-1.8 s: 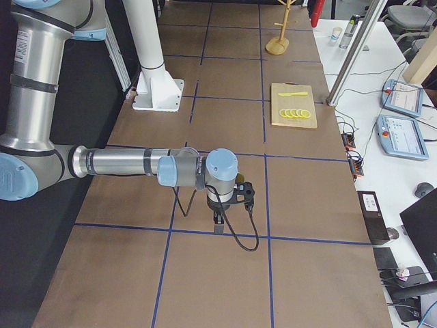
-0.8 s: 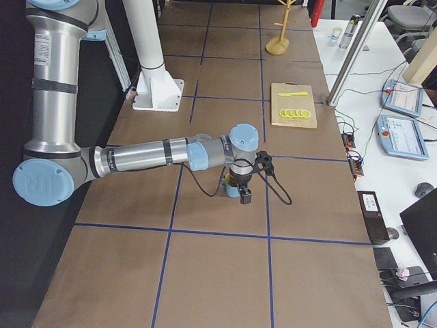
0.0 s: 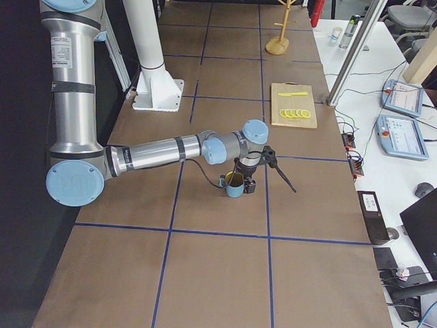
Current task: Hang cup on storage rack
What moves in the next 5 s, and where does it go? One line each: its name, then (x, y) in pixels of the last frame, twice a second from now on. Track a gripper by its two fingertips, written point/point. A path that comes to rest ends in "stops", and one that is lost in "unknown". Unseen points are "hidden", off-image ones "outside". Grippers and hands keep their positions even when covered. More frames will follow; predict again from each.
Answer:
blue cup with yellow interior: (234, 185) (234, 185) (234, 185) (234, 185) (238, 173) (243, 161) (247, 147) (250, 127) (252, 107) (252, 94) (246, 90)
robot's right gripper: (238, 174)/(246, 192) (237, 179)/(244, 197) (235, 181)/(243, 198) (235, 185)/(240, 196) (237, 190)/(238, 191) (240, 181)/(241, 182) (249, 150)/(249, 151) (250, 118)/(250, 119) (246, 101)/(246, 102) (252, 99)/(252, 100) (244, 101)/(244, 102)

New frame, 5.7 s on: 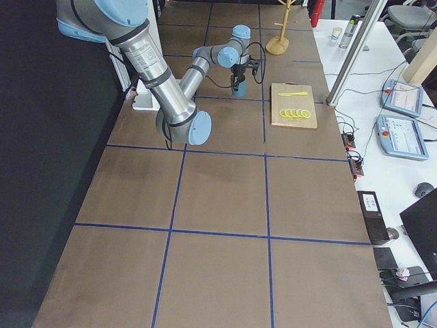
robot's left gripper: outside/(235, 3) outside/(235, 4) outside/(235, 4) outside/(235, 4) outside/(236, 3) outside/(237, 2) outside/(239, 1) outside/(243, 0) outside/(248, 1) (250, 14)/(243, 15) (245, 41)/(235, 43)
robot's right gripper: (236, 90)/(236, 91) (232, 94)/(232, 95) (232, 96)/(232, 96) (234, 86)/(232, 94) (246, 79)/(245, 90) (263, 113)/(266, 127) (251, 164)/(258, 183) (223, 200)/(227, 223) (226, 199)/(229, 221) (227, 196)/(230, 218) (228, 195)/(230, 218)

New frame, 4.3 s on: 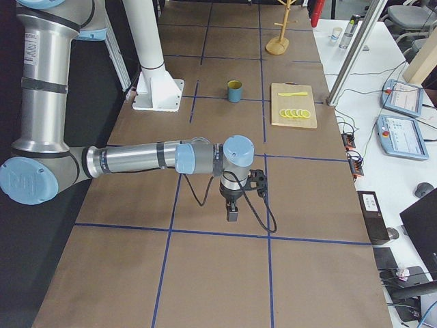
blue cup with yellow interior: (234, 92) (234, 92) (234, 92) (234, 92) (234, 92) (234, 92) (234, 92) (235, 92) (237, 90) (246, 81) (256, 73)
robot's left gripper: (252, 5)/(247, 7) (247, 30)/(239, 31) (240, 55)/(229, 58) (230, 75)/(218, 79) (227, 83)/(216, 88) (229, 85)/(217, 90) (232, 86)/(220, 92) (231, 89)/(222, 94) (229, 92)/(226, 93) (230, 89)/(228, 90) (241, 79)/(241, 79)

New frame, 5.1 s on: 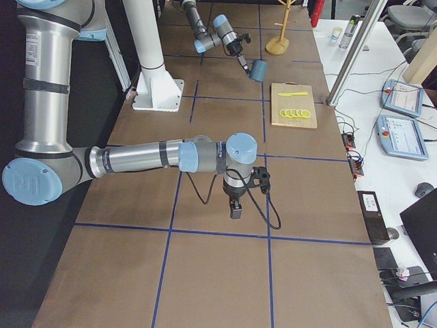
blue cup with yellow interior: (258, 70) (275, 49) (290, 28) (290, 20) (290, 14) (288, 11) (289, 9) (290, 9) (287, 11) stops
robot's left gripper: (246, 75)/(246, 75) (268, 51)/(270, 50) (280, 30)/(283, 28) (282, 18)/(285, 16) (277, 16)/(280, 14) (277, 12)/(280, 10) (283, 9)/(286, 7) (282, 10)/(284, 7) (277, 11)/(280, 8) (276, 12)/(279, 10) (272, 14)/(281, 6)
robot's right gripper: (230, 194)/(233, 216) (230, 193)/(234, 215) (231, 191)/(235, 213) (232, 190)/(236, 212) (232, 187)/(237, 208) (233, 186)/(237, 207) stops

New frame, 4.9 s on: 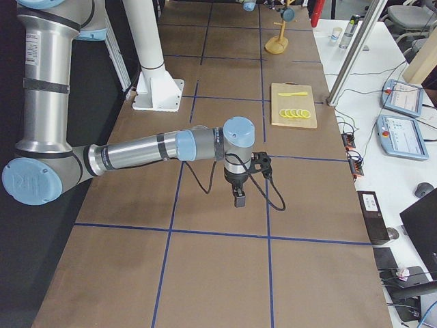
robot's left gripper: (274, 14)/(280, 8) (270, 14)/(281, 4) (262, 15)/(271, 6) (256, 6)/outside (255, 5)/outside (256, 6)/(255, 3) (262, 6)/(258, 6) (267, 4)/(262, 8) outside/(259, 6) outside outside

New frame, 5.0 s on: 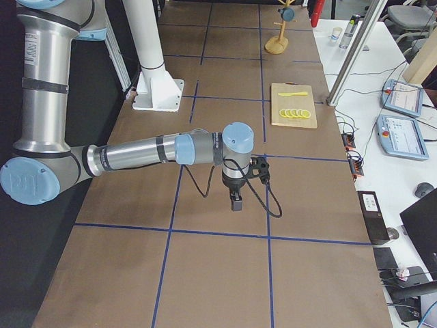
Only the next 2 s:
robot's left gripper: outside outside outside outside/(240, 0) outside/(239, 1)
robot's right gripper: (230, 187)/(235, 209) (228, 189)/(233, 211) (221, 197)/(223, 220) (219, 200)/(220, 223) (219, 200)/(220, 223)

